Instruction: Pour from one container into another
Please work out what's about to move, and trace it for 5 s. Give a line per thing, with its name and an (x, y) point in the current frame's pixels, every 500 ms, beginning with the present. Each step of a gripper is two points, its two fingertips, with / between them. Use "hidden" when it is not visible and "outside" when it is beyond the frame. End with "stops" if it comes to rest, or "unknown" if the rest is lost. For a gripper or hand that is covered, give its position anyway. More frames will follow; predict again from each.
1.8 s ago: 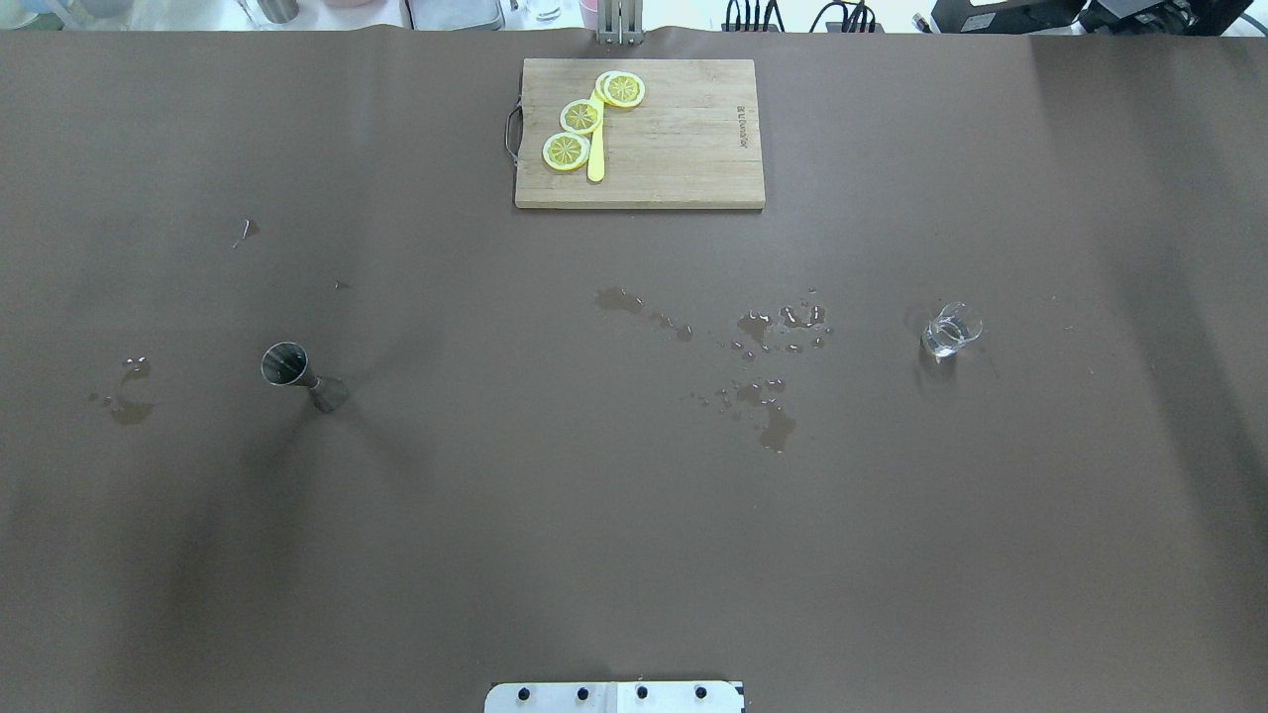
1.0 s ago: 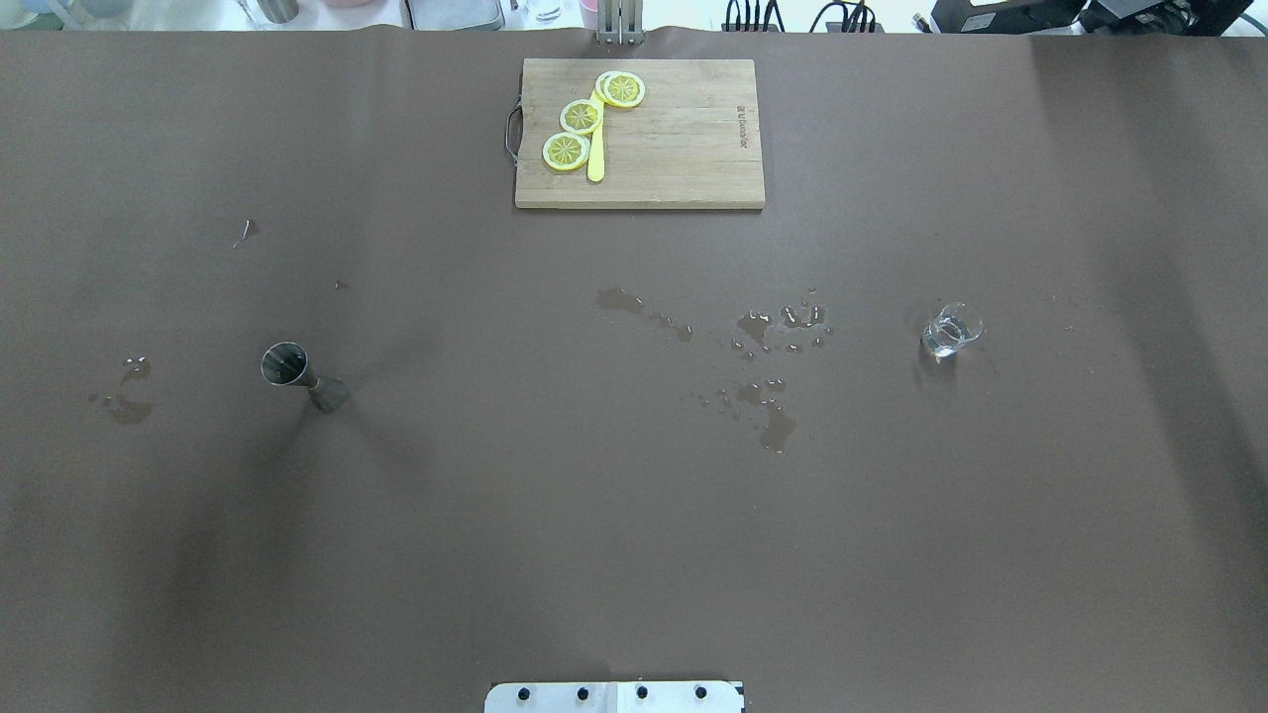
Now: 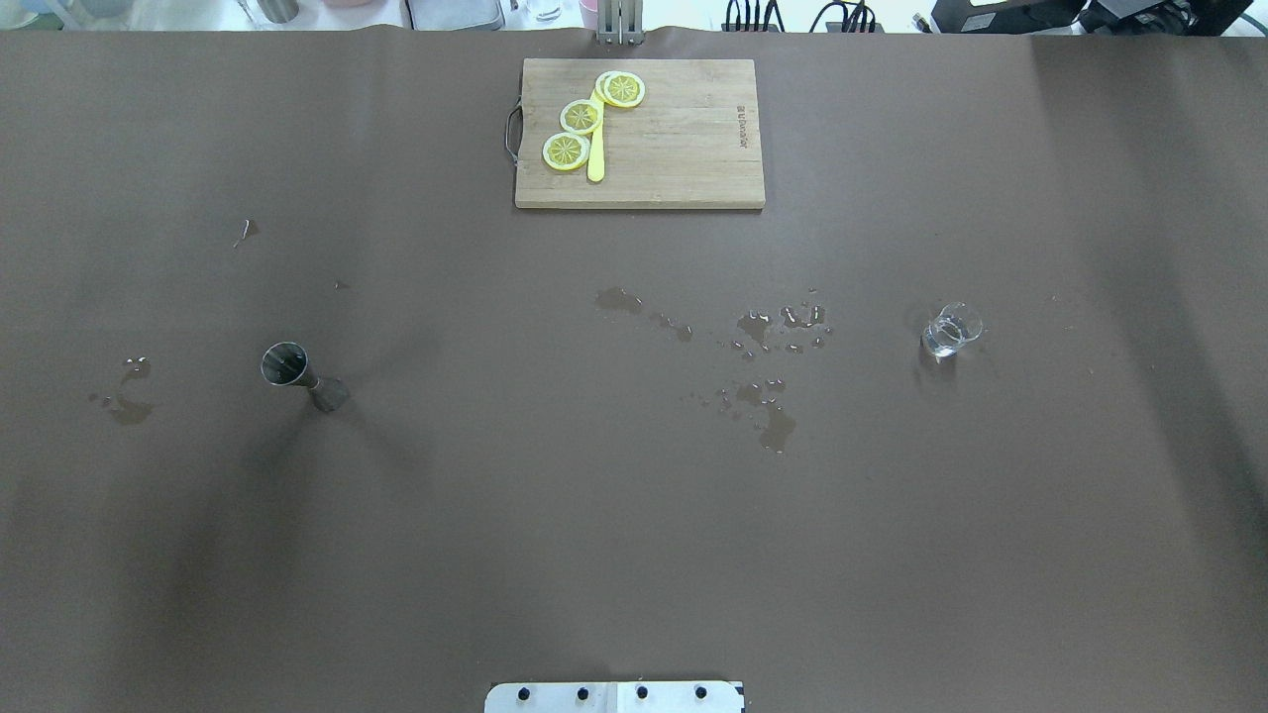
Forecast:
robot's left gripper: outside outside outside outside outside outside outside outside outside outside outside/(51, 251)
robot's right gripper: outside outside outside outside (1258, 229)/outside (1209, 225)/(1248, 176) (1154, 247)/(1181, 187) (1104, 306)/(1115, 240) (1064, 346)/(1065, 280) (1038, 340)/(1037, 276) (1027, 321)/(1025, 256)

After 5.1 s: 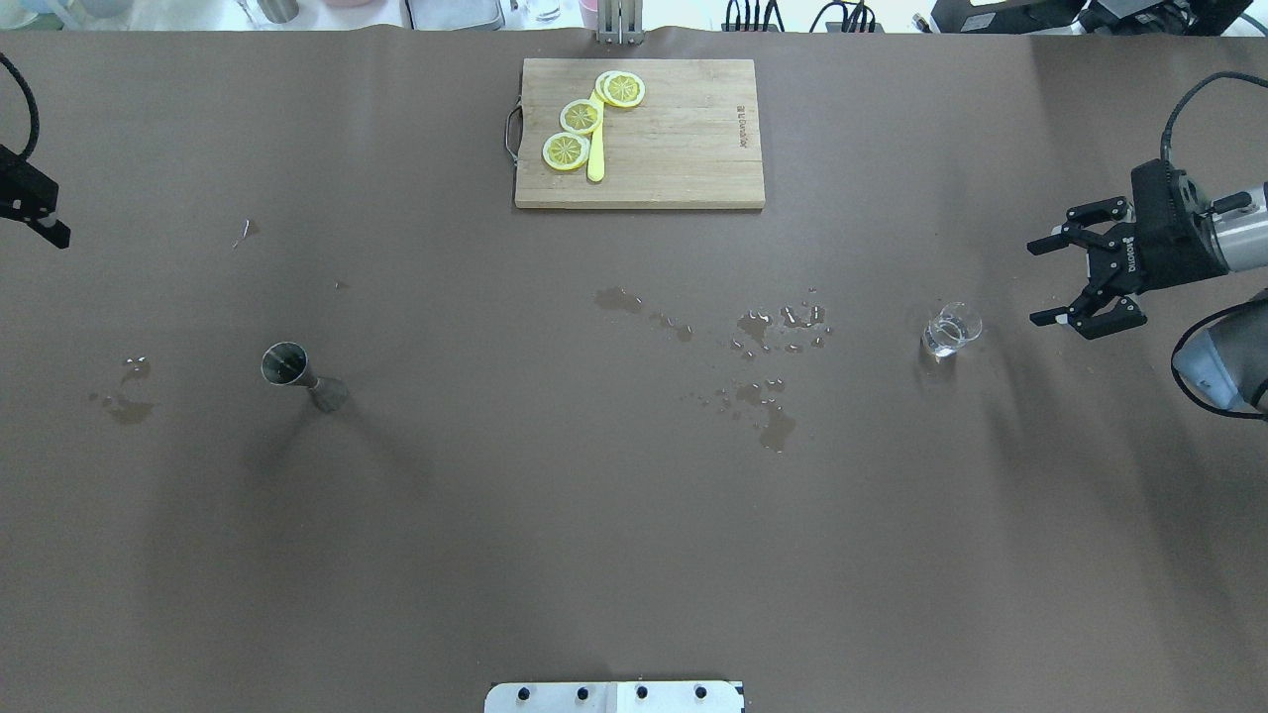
robot's left gripper: outside/(62, 245) (56, 255)/(155, 247) (217, 374)/(313, 353) (218, 442)/(317, 422) (233, 464)/(328, 445) (233, 451)/(323, 430) (212, 426)/(302, 406) (236, 434)/(318, 405) (259, 416)/(339, 389) (267, 405)/(346, 384) (263, 400)/(340, 381)
robot's right gripper: (1030, 318)/(1027, 253) (1049, 314)/(1042, 246) (1055, 326)/(1047, 256) (1032, 353)/(1023, 285) (1001, 377)/(992, 310) (985, 368)/(977, 303) (978, 362)/(971, 297) (969, 355)/(962, 290) (963, 358)/(956, 294) (954, 363)/(946, 299) (948, 366)/(940, 304)

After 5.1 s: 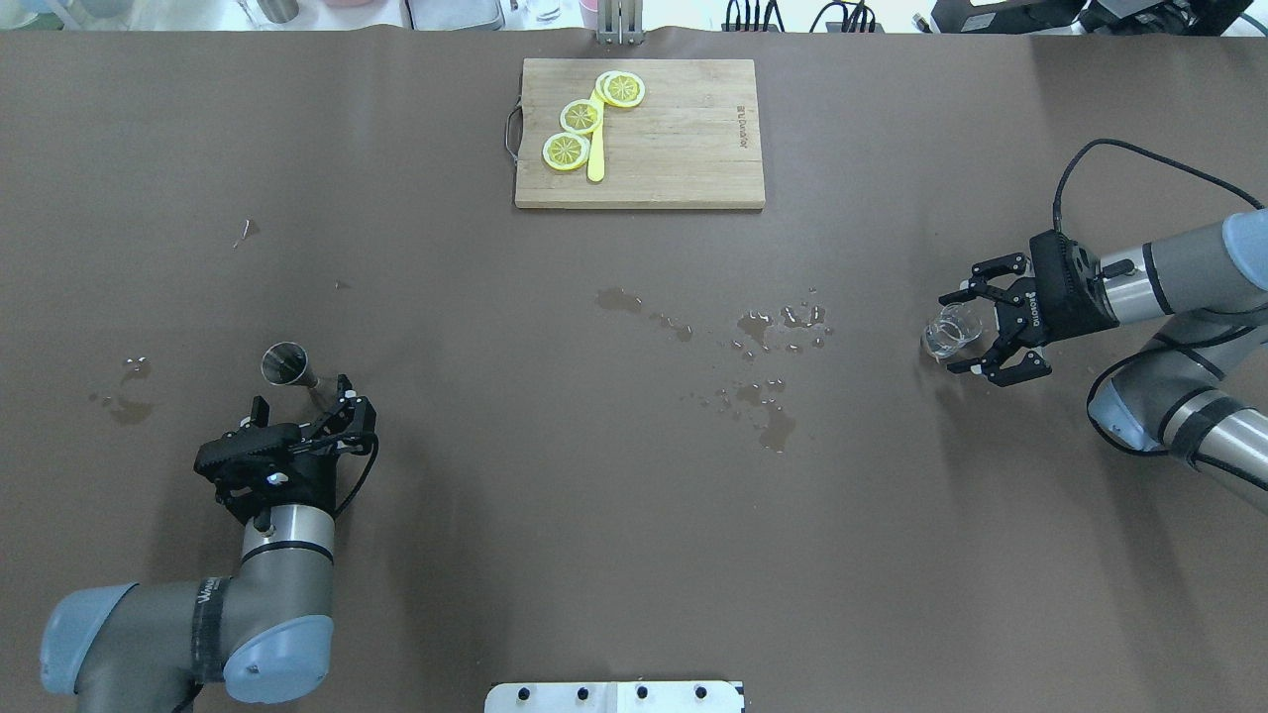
steel jigger: (303, 378) (303, 378) (303, 378) (303, 378) (303, 378) (298, 374) (288, 354) (274, 323) (304, 294) (368, 281) (424, 280)
small clear glass cup: (951, 331) (951, 331) (951, 331) (951, 331) (949, 330) (947, 329) (945, 327) (951, 311) (969, 274) (979, 244) (985, 217)
robot's left gripper: (266, 399)/(342, 379) (278, 398)/(353, 380) (278, 390)/(347, 374) (281, 376)/(332, 365) (287, 370)/(325, 362) (286, 366)/(320, 358) (291, 354)/(310, 349) (276, 320)/(296, 316) (282, 285)/(301, 282) (389, 287)/(407, 289) (458, 299)/(476, 304)
robot's right gripper: (947, 366)/(939, 305) (946, 368)/(939, 307) (945, 370)/(938, 310) (940, 367)/(934, 311) (933, 361)/(929, 313) (929, 354)/(926, 320) (927, 352)/(925, 317) (931, 333)/(929, 298) (946, 299)/(945, 263) (948, 272)/(948, 235) (949, 247)/(951, 211)

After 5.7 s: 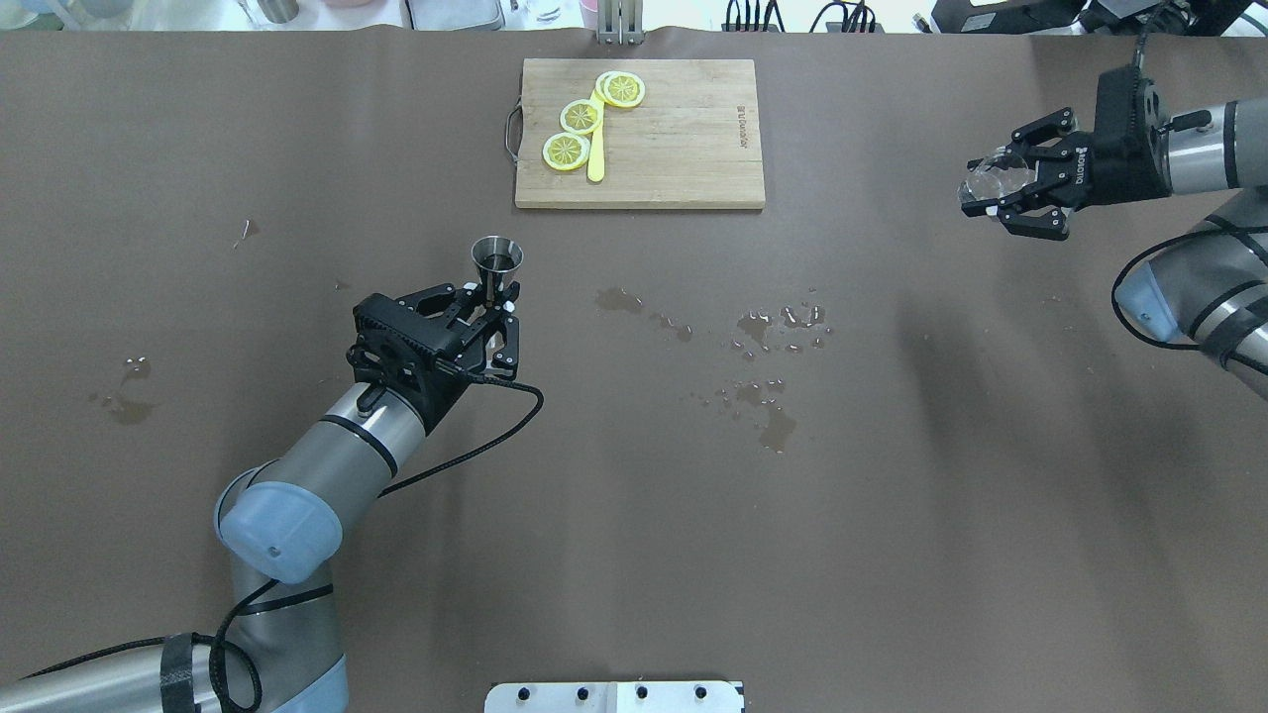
steel jigger: (499, 279) (543, 288) (566, 293) (579, 298) (595, 300) (625, 297) (663, 290) (679, 281) stops
small clear glass cup: (993, 182) (997, 181) (1001, 185) (1009, 189) (996, 173) (961, 162) (917, 159) (888, 167) (857, 178) (826, 190) (801, 200)
robot's left gripper: (507, 275)/(523, 284) (550, 292)/(564, 303) (572, 298)/(586, 309) (584, 298)/(597, 310) (601, 303)/(613, 316) (611, 298)/(624, 312) (659, 288)/(672, 302) (682, 279)/(694, 292) stops
robot's right gripper: (963, 206)/(968, 170) (966, 208)/(972, 172) (970, 212)/(976, 176) (978, 216)/(984, 180) (966, 201)/(972, 164) (934, 184)/(941, 146) (885, 193)/(893, 154) (857, 205)/(864, 163) (833, 211)/(837, 168) (794, 234)/(797, 191) (774, 257)/(775, 213)

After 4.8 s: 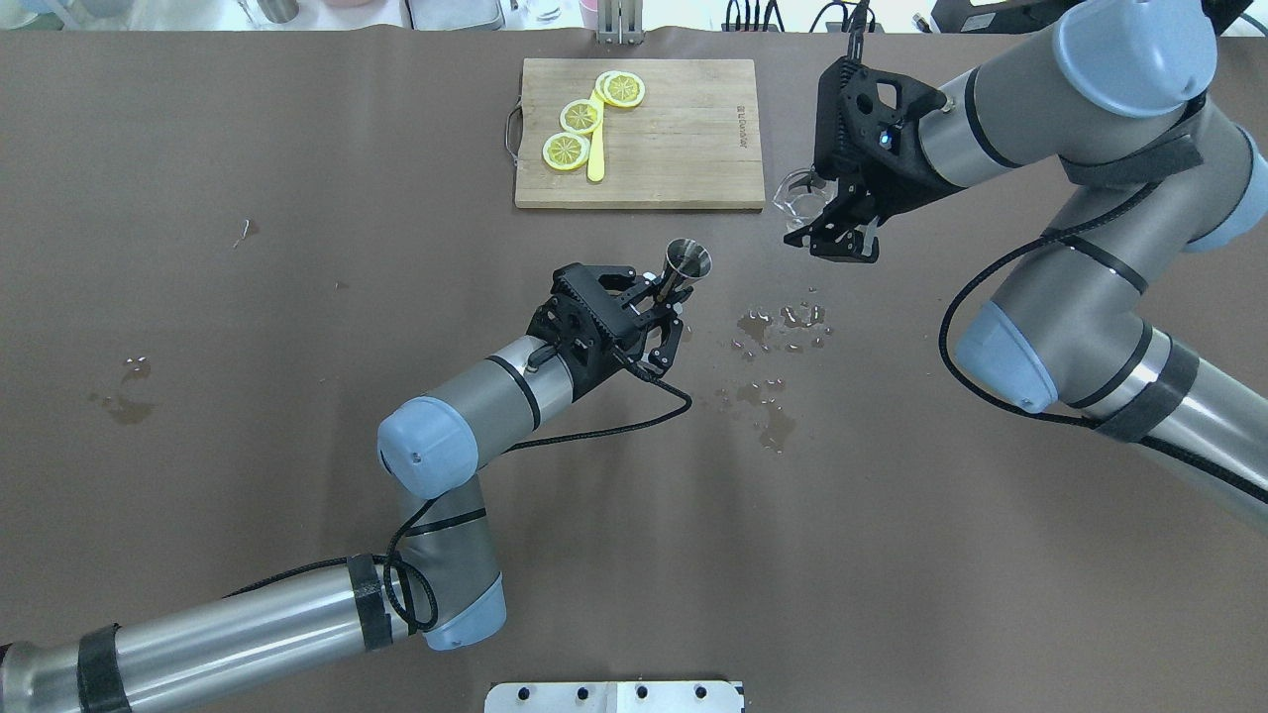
small clear glass cup: (804, 198) (793, 205) (781, 211) (770, 217) (757, 221) (747, 218) (743, 214) (741, 212) stops
robot's right gripper: (778, 255)/(779, 211) (770, 254)/(768, 210) (766, 254)/(764, 210) (763, 258)/(761, 214) (753, 263)/(751, 219) (747, 262)/(745, 218) (745, 262)/(743, 218) (746, 259)/(743, 215) (749, 256)/(743, 212) stops

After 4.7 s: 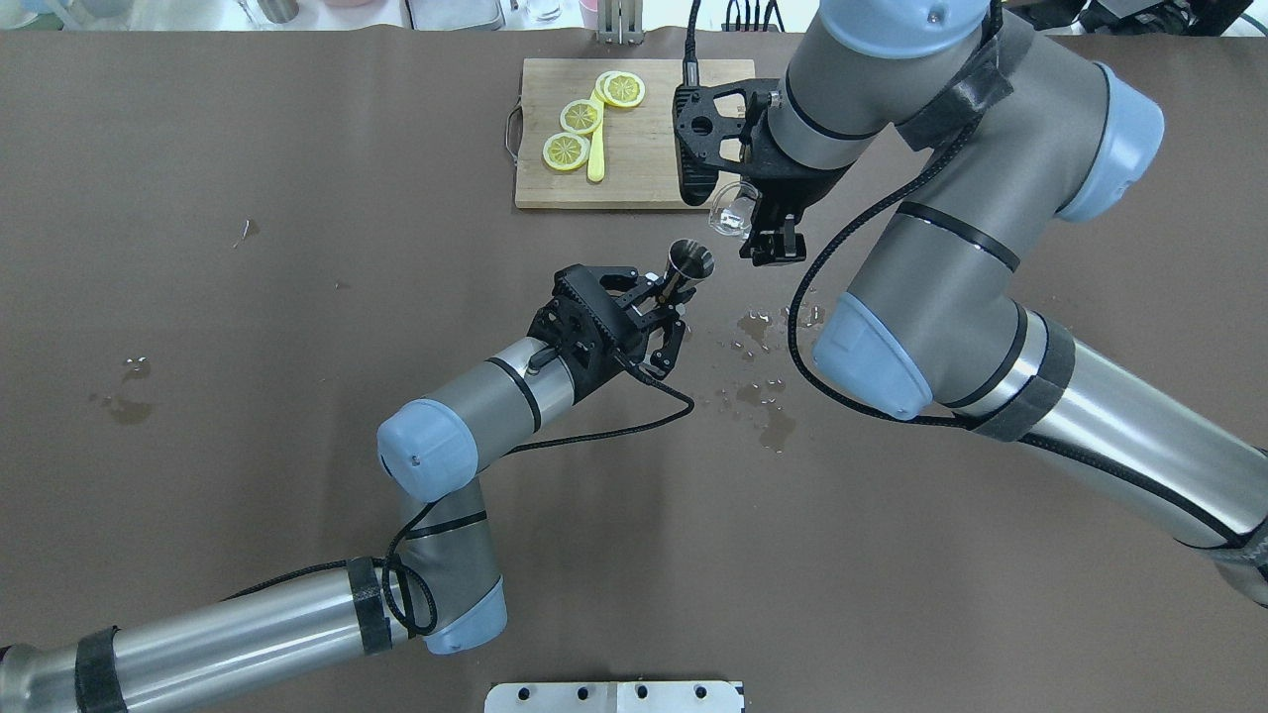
small clear glass cup: (737, 210) (735, 206) (733, 206) (731, 210) (727, 218) (725, 224) (724, 229) (723, 233) (719, 238) (713, 237) (703, 236)
robot's right gripper: (749, 252)/(743, 208) (750, 246)/(743, 202) (749, 245)/(742, 200) (748, 249)/(739, 204) (745, 258)/(736, 214) (747, 259)/(737, 215) (747, 265)/(736, 221) (754, 261)/(742, 217) (751, 263)/(739, 220) (748, 263)/(735, 219) (733, 268)/(720, 223)

